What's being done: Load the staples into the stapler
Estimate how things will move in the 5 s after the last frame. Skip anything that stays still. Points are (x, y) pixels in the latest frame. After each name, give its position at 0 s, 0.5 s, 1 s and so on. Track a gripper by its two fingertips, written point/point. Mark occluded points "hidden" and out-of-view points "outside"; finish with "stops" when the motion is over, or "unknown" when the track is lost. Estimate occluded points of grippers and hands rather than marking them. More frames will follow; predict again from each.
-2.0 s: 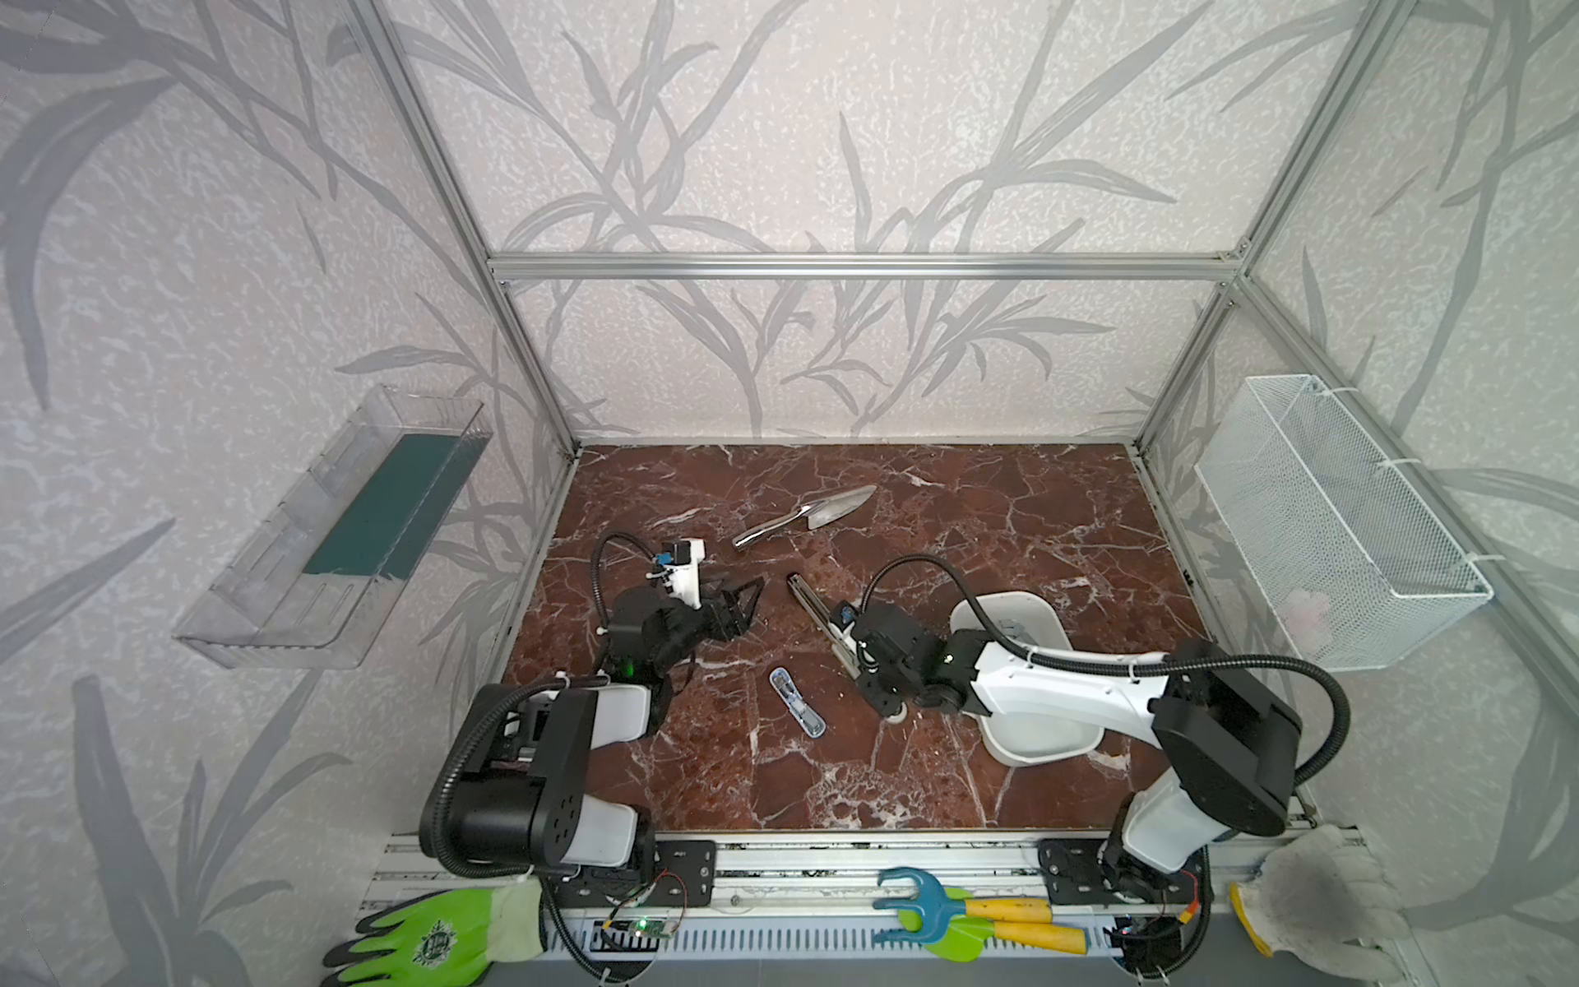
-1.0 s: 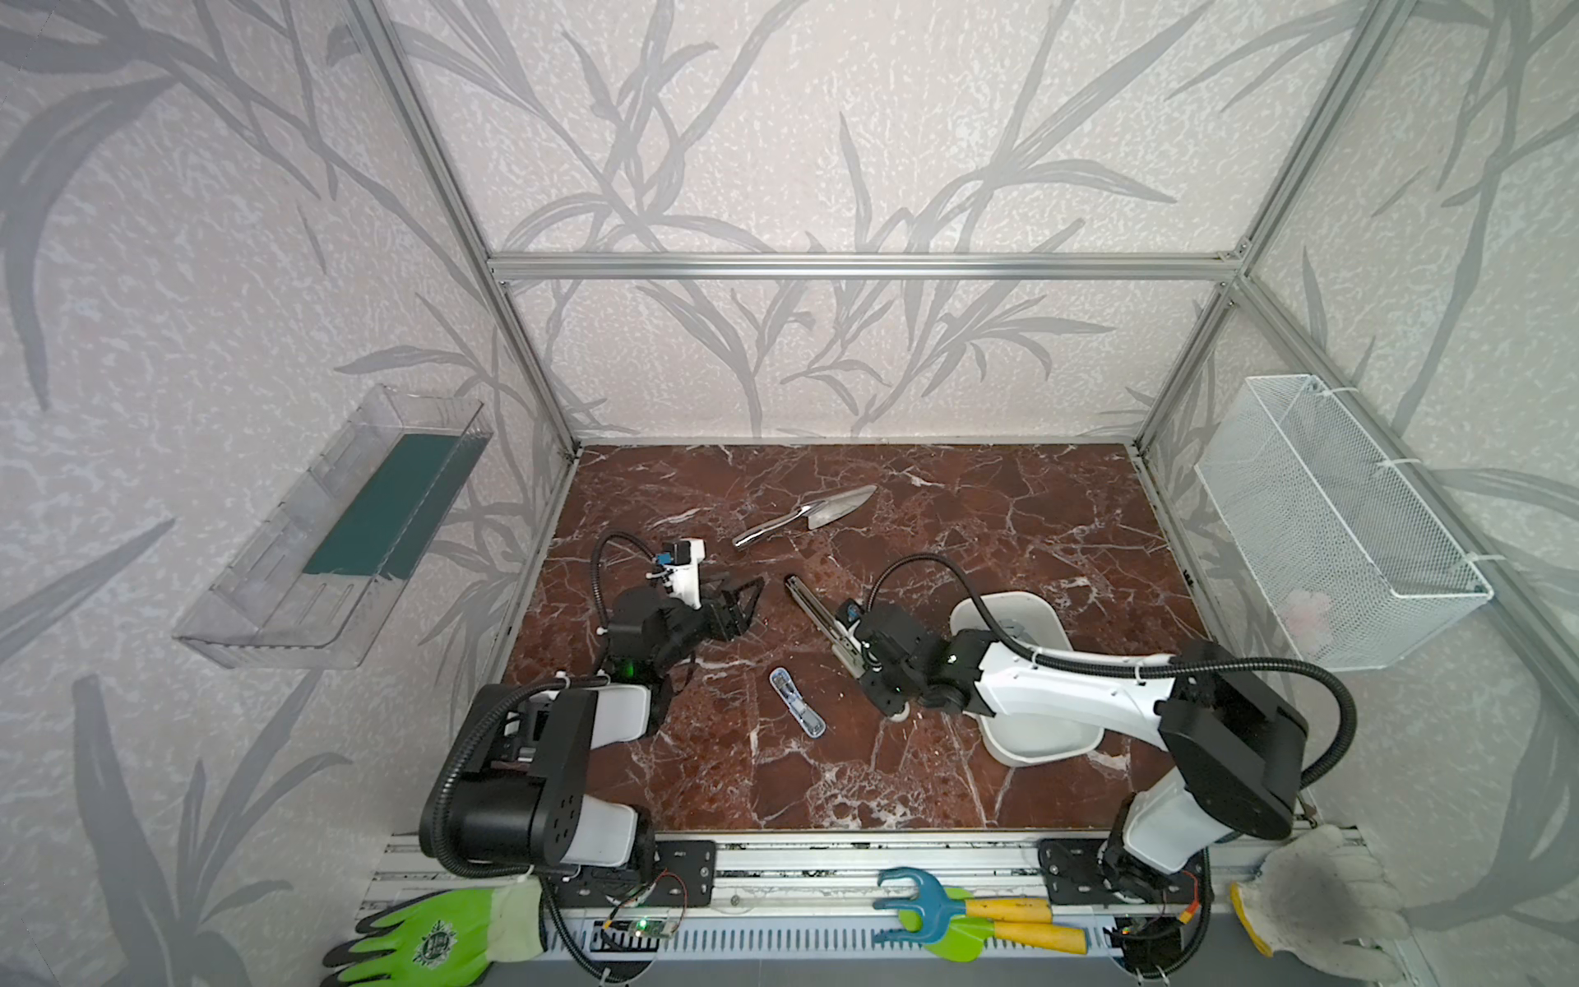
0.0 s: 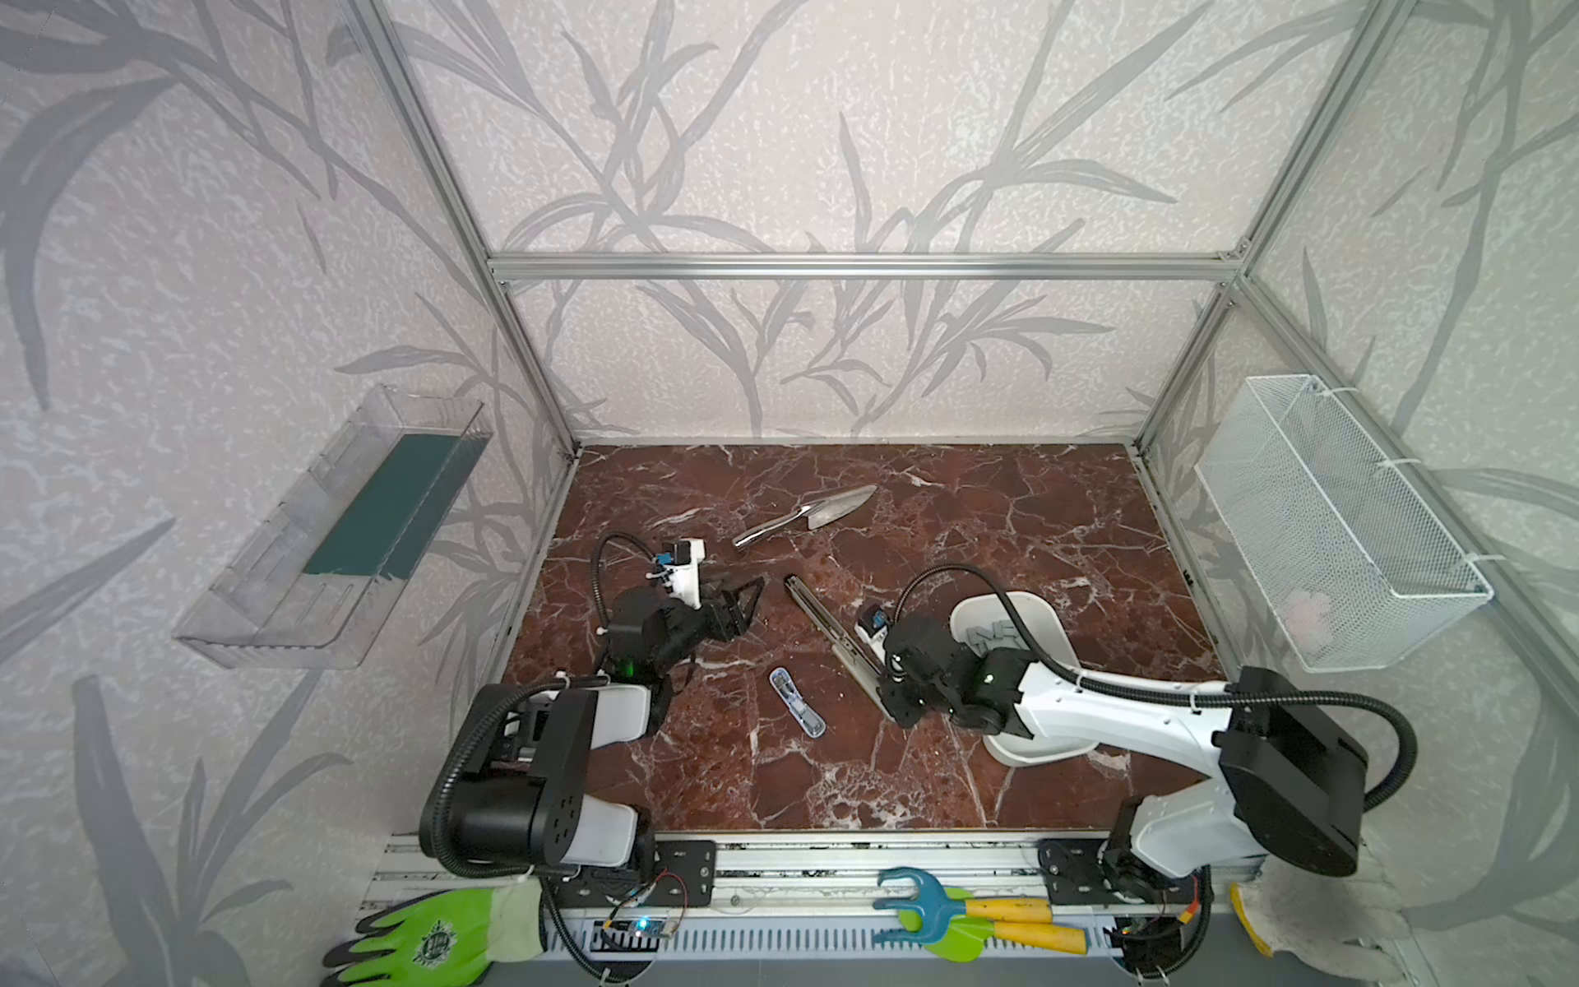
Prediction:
robot's right gripper: (882, 678)/(886, 674) (882, 683)/(885, 680) (880, 677)/(884, 674) (882, 678)/(886, 674) (882, 679)/(885, 675) (888, 685)/(892, 682) (889, 695)/(905, 683) (883, 695)/(910, 674) (870, 707)/(895, 689) (864, 696)/(888, 679) (951, 596)/(974, 590)

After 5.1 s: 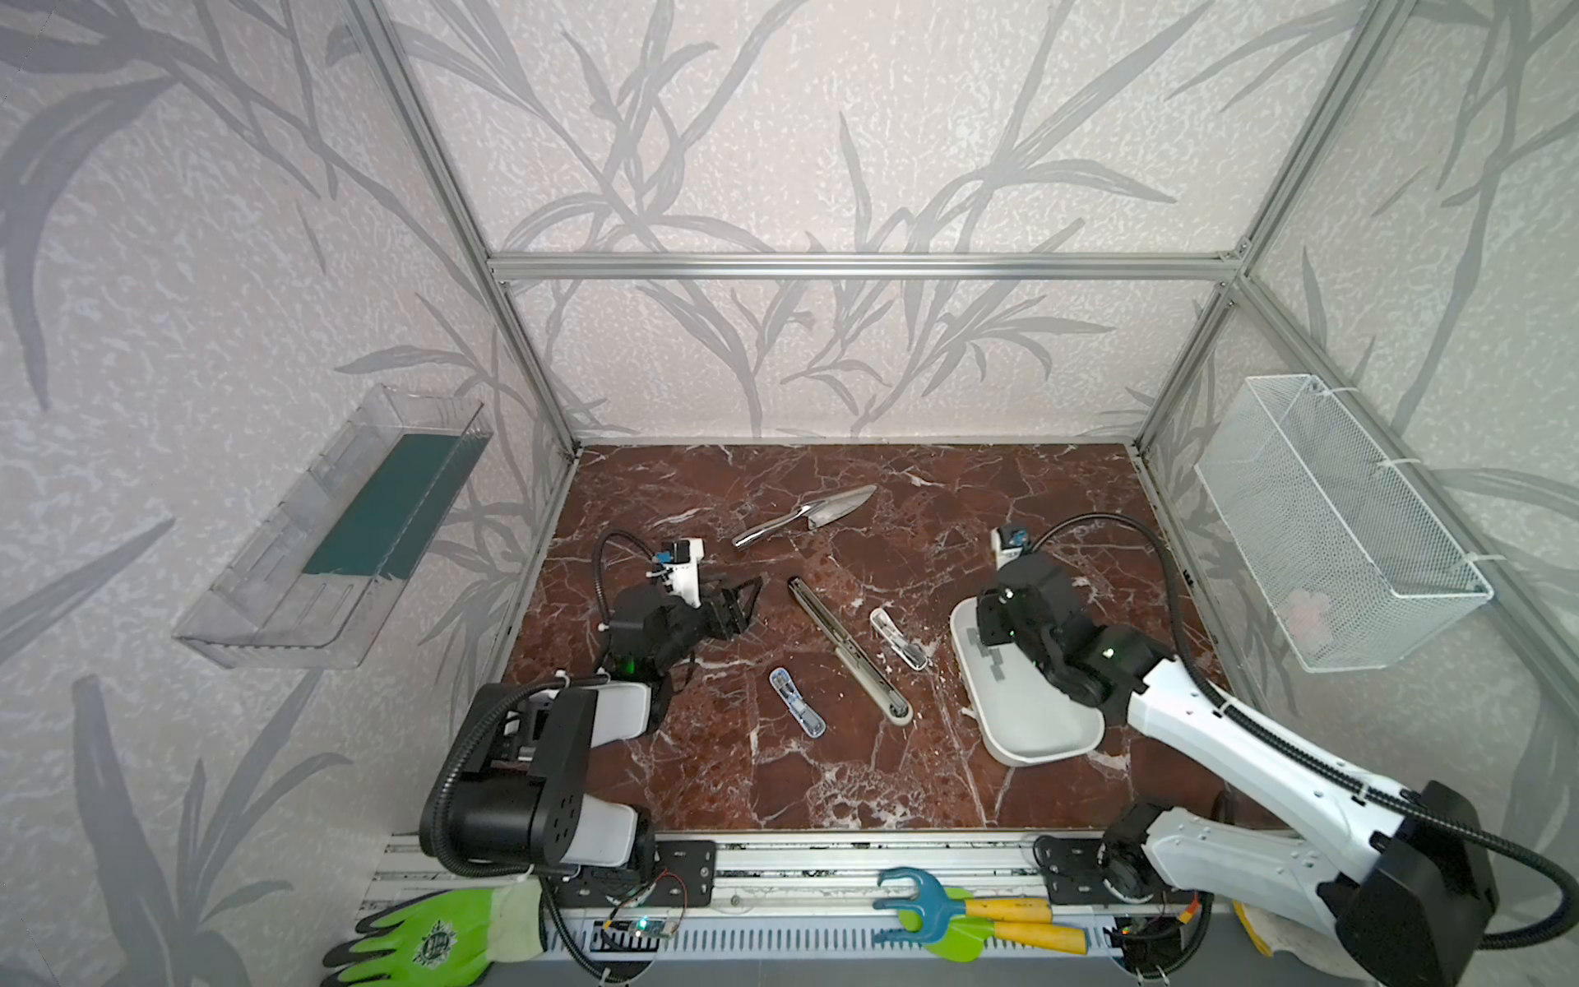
robot's left gripper: (729, 575)/(759, 580) (719, 569)/(751, 569) (723, 571)/(756, 572) (727, 571)/(760, 574) (728, 571)/(761, 574) (729, 571)/(763, 575) (732, 574)/(765, 578) (739, 574)/(770, 580) (774, 584)/(804, 601) stops
robot's right gripper: (982, 588)/(1004, 585) (1004, 626)/(1015, 626) (985, 647)/(998, 647) (987, 659)/(1002, 660) (985, 666)/(997, 667) (989, 666)/(994, 666) (982, 623)/(987, 622) (913, 596)/(917, 593) (899, 623)/(903, 621) (902, 634)/(906, 632) (902, 641)/(906, 638)

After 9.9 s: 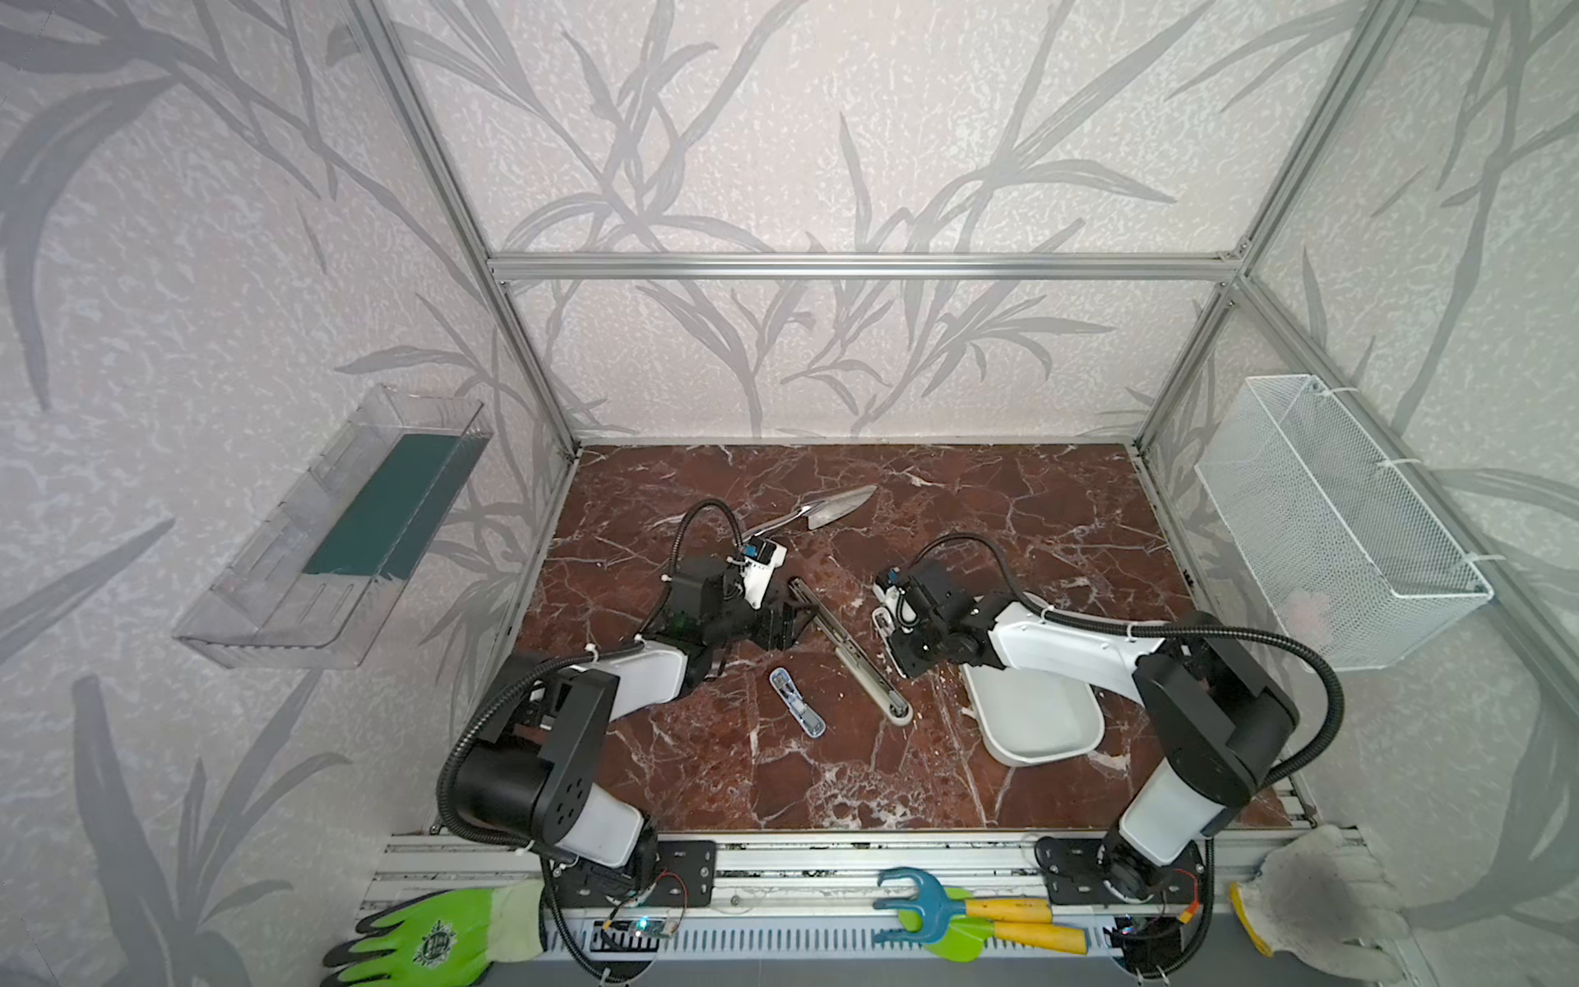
robot's left gripper: (788, 590)/(818, 609) (788, 590)/(818, 609) (789, 590)/(819, 610) (789, 590)/(819, 610) (789, 590)/(819, 610) (790, 591)/(820, 611) (790, 593)/(820, 613) (772, 577)/(807, 594) (736, 551)/(786, 562) (712, 584)/(763, 586) (713, 629)/(758, 622)
robot's right gripper: (896, 649)/(899, 646) (895, 648)/(899, 645) (893, 646)/(898, 644) (892, 650)/(896, 648) (895, 648)/(900, 646) (898, 652)/(908, 648) (897, 646)/(912, 639) (891, 635)/(910, 625) (840, 700)/(867, 666) (845, 736)/(871, 698) (834, 744)/(857, 710)

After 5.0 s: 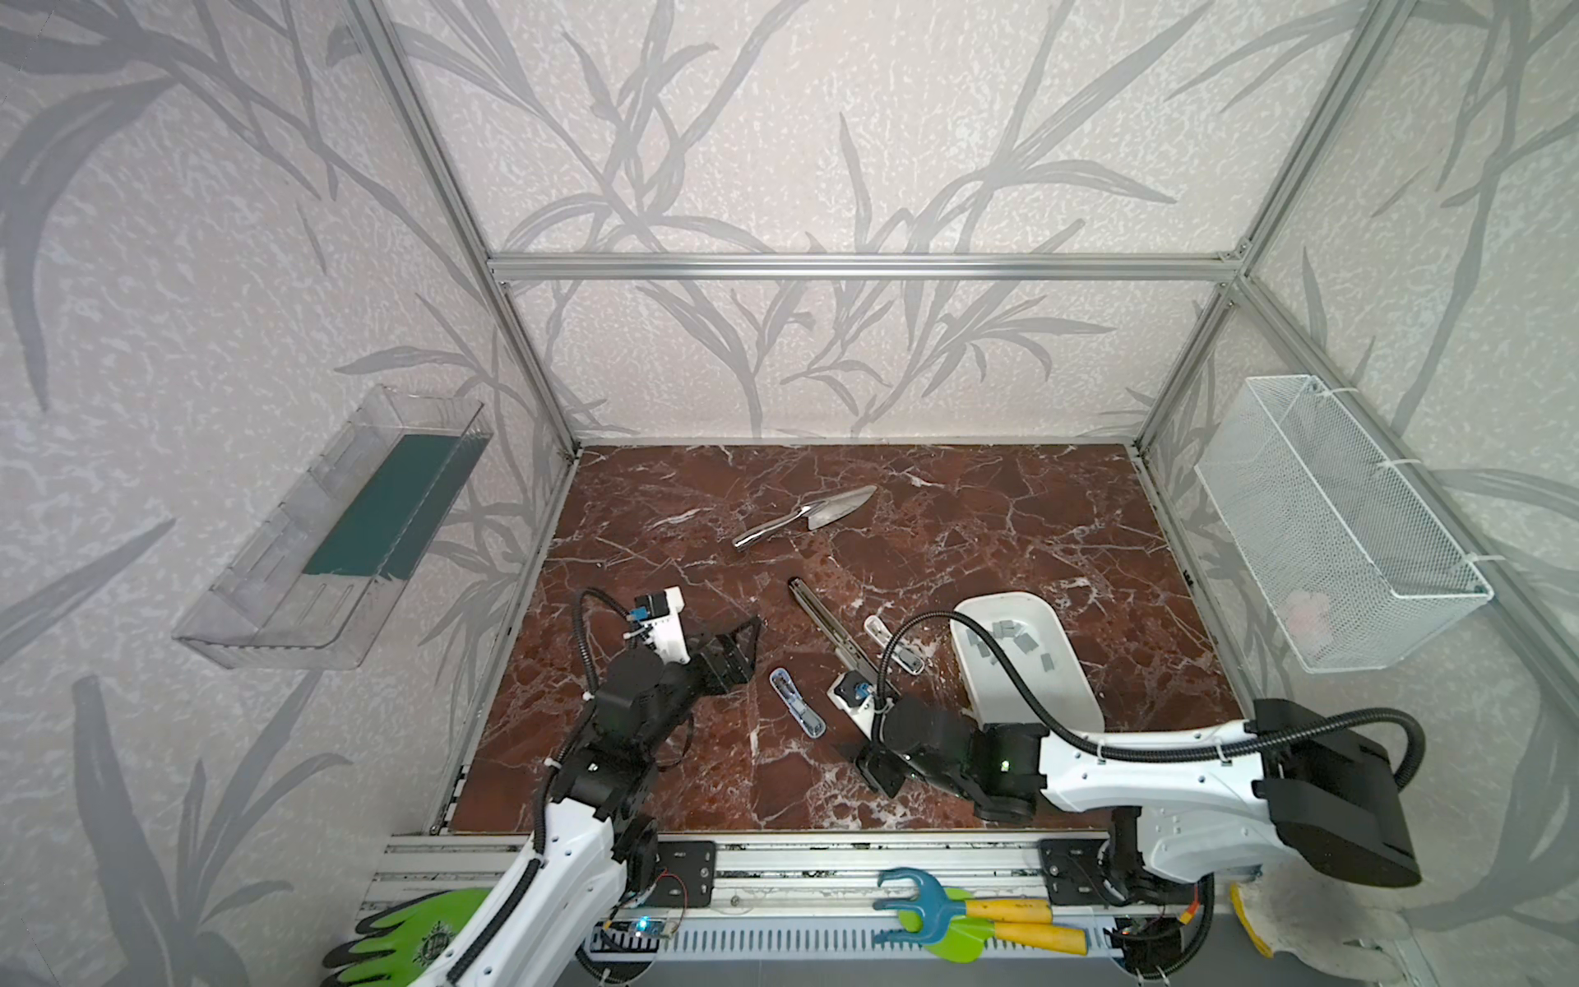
small blue stapler: (797, 703) (797, 703) (797, 703) (799, 703) (802, 702) (807, 698) (814, 693) (822, 693) stops
robot's left gripper: (712, 627)/(757, 621) (744, 656)/(784, 646) (765, 637)/(805, 632) (764, 652)/(804, 642) (769, 645)/(806, 637) (773, 642)/(808, 634) (785, 644)/(816, 637) (779, 648)/(811, 641) (791, 655)/(821, 650) (812, 647)/(833, 648) (832, 645)/(849, 649)
robot's right gripper: (835, 744)/(859, 709) (818, 747)/(838, 716) (806, 737)/(820, 717) (810, 728)/(819, 715) (812, 721)/(817, 713) (817, 711)/(822, 705) (821, 703)/(826, 697) stops

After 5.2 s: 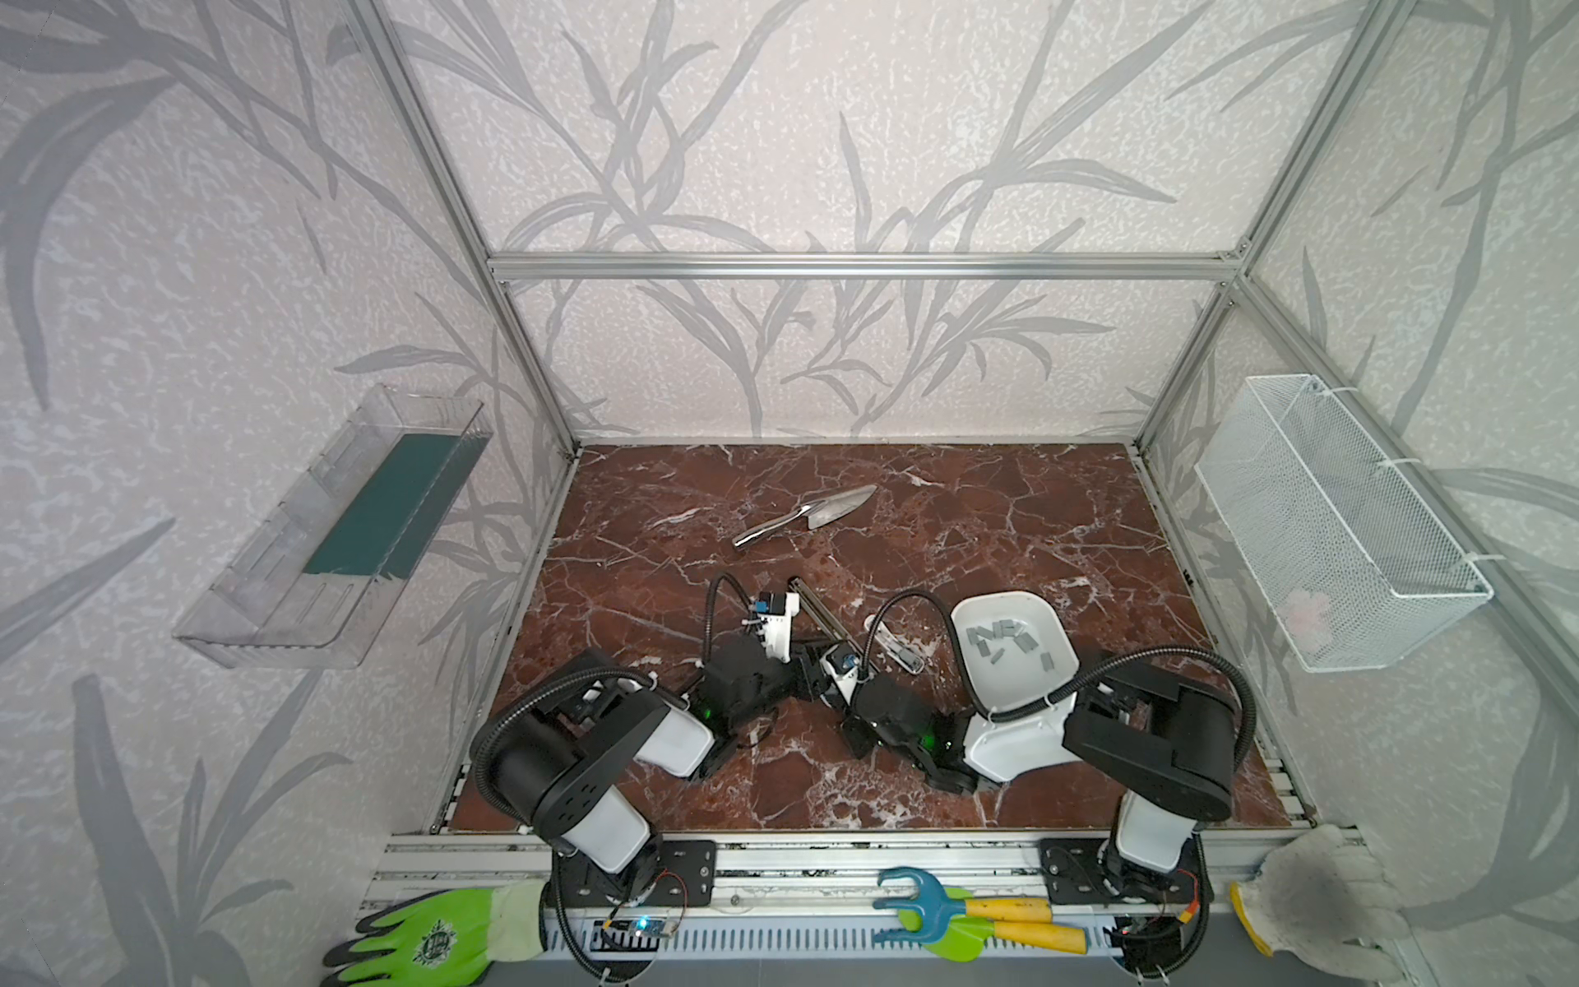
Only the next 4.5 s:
robot's left gripper: (833, 643)/(850, 647) (830, 643)/(848, 647) (827, 647)/(848, 654) (710, 620)/(750, 615) (723, 647)/(762, 642) (745, 649)/(782, 648) (745, 650)/(782, 650) (759, 655)/(796, 657) (781, 661)/(817, 667) (783, 659)/(820, 663)
robot's right gripper: (829, 698)/(834, 693) (831, 700)/(838, 693) (824, 698)/(847, 675) (818, 675)/(837, 656) (817, 673)/(833, 659) (817, 677)/(830, 666) (798, 661)/(812, 648) (816, 686)/(828, 676) stops

